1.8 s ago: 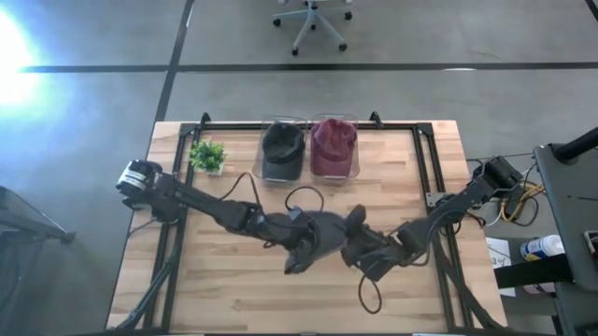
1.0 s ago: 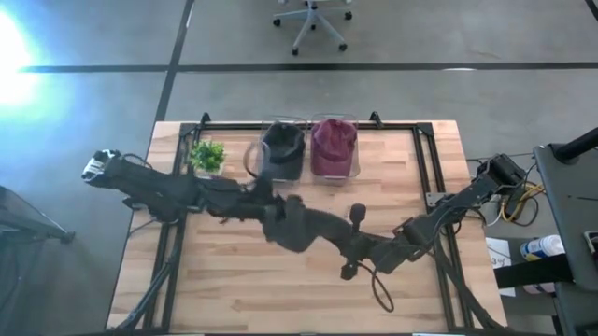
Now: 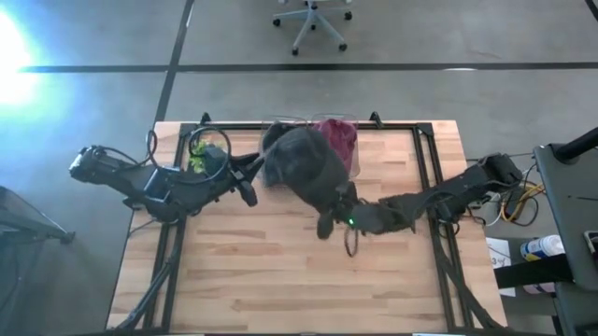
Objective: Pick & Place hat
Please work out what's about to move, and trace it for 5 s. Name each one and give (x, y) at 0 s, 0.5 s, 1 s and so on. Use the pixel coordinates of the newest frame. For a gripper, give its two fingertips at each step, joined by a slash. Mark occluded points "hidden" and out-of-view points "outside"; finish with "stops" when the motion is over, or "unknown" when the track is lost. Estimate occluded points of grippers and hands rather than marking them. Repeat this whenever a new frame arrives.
dark gray baseball cap: (309, 168) (296, 140) (285, 142) (287, 143) (286, 145) (283, 147) (282, 149) (281, 152) (281, 153) (284, 157) (292, 164)
robot's left gripper: (258, 152)/(262, 156) (247, 174)/(251, 179) (229, 178)/(233, 182) (228, 180)/(232, 184) (230, 184)/(234, 188) (230, 185)/(234, 189) (233, 167)/(237, 171) (249, 155)/(253, 159) (263, 147)/(265, 150) (272, 166)/(274, 169) (268, 166)/(270, 169)
robot's right gripper: (309, 199)/(309, 199) (291, 169)/(291, 169) (273, 165)/(273, 165) (278, 163)/(278, 163) (276, 169)/(277, 169) (264, 171)/(270, 170) (249, 195)/(257, 189) (253, 200)/(260, 193) (254, 204)/(260, 194) (254, 211)/(259, 201) (266, 208)/(270, 197)

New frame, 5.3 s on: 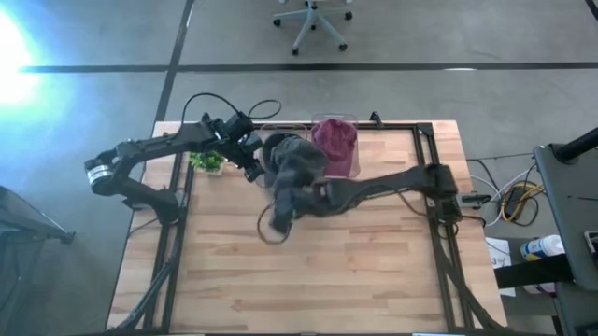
dark gray baseball cap: (298, 166) (298, 161) (299, 155) (293, 148) stops
robot's left gripper: (263, 166)/(265, 170) (259, 164)/(262, 166) (271, 161)/(274, 163) (275, 158)/(278, 161) (258, 146)/(261, 149) (243, 139)/(246, 142) (242, 143)/(245, 145) (251, 153)/(255, 155) (262, 161)/(265, 163) (260, 147)/(263, 149) (259, 150)/(260, 152)
robot's right gripper: (272, 201)/(278, 191) (309, 176)/(317, 171) (310, 176)/(319, 173) (302, 158)/(310, 154) (284, 159)/(292, 153) (308, 164)/(317, 159) (306, 155)/(315, 152) (294, 153)/(302, 150) (286, 159)/(293, 155) (295, 161)/(303, 156) (314, 182)/(319, 173)

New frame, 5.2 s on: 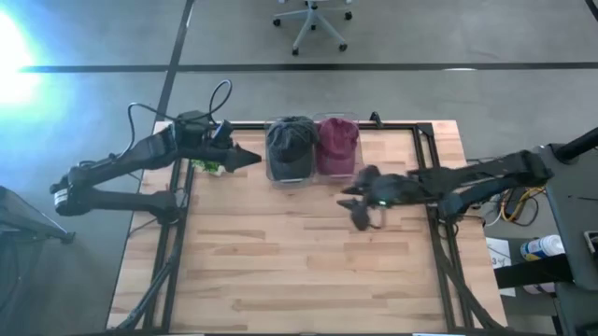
robot's left gripper: (259, 155)/(260, 157) (269, 169)/(269, 172) (264, 185)/(262, 189) (234, 185)/(232, 189) (224, 190)/(223, 194) (226, 181)/(225, 185) (234, 190)/(234, 194) stops
robot's right gripper: (335, 200)/(339, 190) (375, 198)/(376, 190) (384, 208)/(380, 200) (376, 203)/(375, 196) (377, 203)/(376, 193) (377, 204)/(375, 194) (382, 202)/(380, 192) (381, 204)/(379, 194) (379, 188)/(380, 180) stops

